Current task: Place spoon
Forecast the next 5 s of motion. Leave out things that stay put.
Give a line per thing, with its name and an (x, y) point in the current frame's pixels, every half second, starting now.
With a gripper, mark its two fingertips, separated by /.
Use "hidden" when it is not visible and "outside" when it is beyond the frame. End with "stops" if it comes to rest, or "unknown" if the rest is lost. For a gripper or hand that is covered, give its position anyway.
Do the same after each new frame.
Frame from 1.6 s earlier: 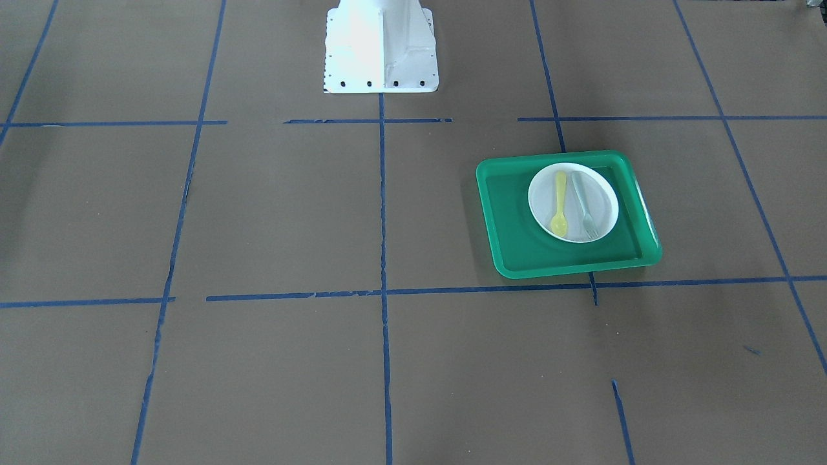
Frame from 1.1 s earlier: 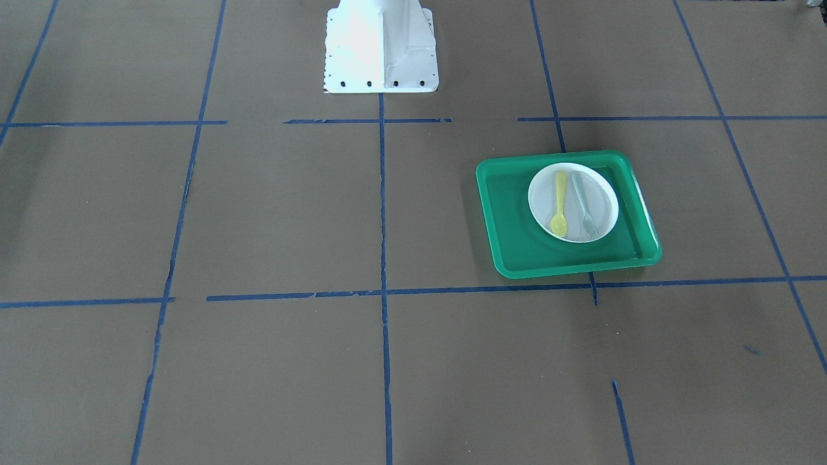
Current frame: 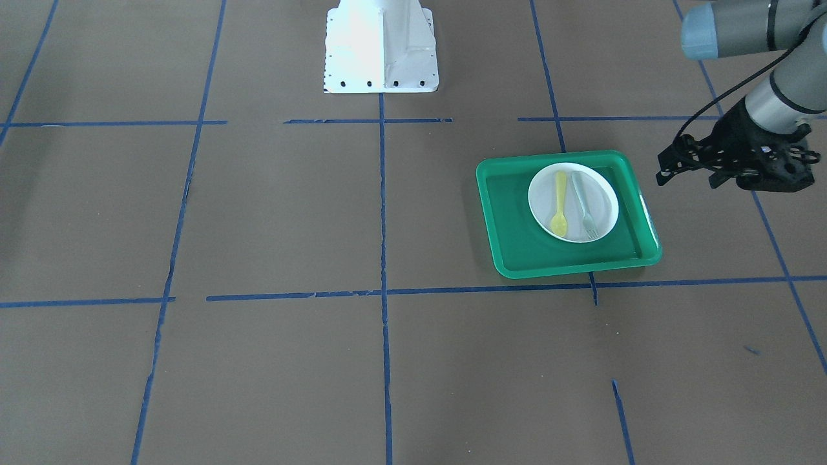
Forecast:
yellow plastic spoon: (560, 208) (560, 208) (560, 208) (560, 208) (560, 208) (560, 208) (560, 208) (559, 208) (559, 206) (578, 197) (598, 189)
robot's left gripper: (714, 185)/(664, 182) (643, 188)/(595, 188) (596, 201)/(556, 200) (578, 209)/(545, 208) (576, 212)/(545, 210) (577, 211)/(547, 210) (576, 210)/(546, 209) (572, 209)/(544, 207) (561, 208)/(554, 208) (570, 198)/(563, 197) (600, 189)/(592, 189)

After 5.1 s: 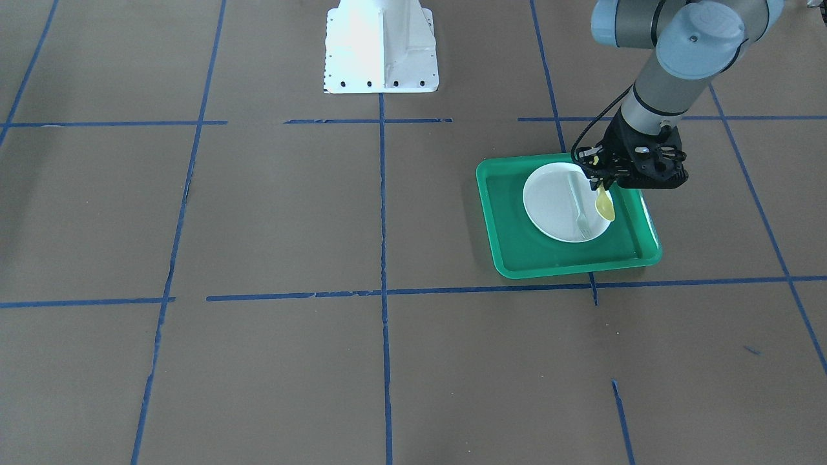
yellow plastic spoon: (601, 187) (564, 194) (527, 201) (516, 210) (512, 215) stops
robot's left gripper: (602, 189)/(593, 188) (557, 195)/(549, 195) (522, 202)/(515, 202) (515, 211)/(508, 212) (520, 215)/(505, 216) (538, 209)/(496, 210) (567, 195)/(517, 193) (682, 190)/(622, 181) outside/(762, 193) outside outside

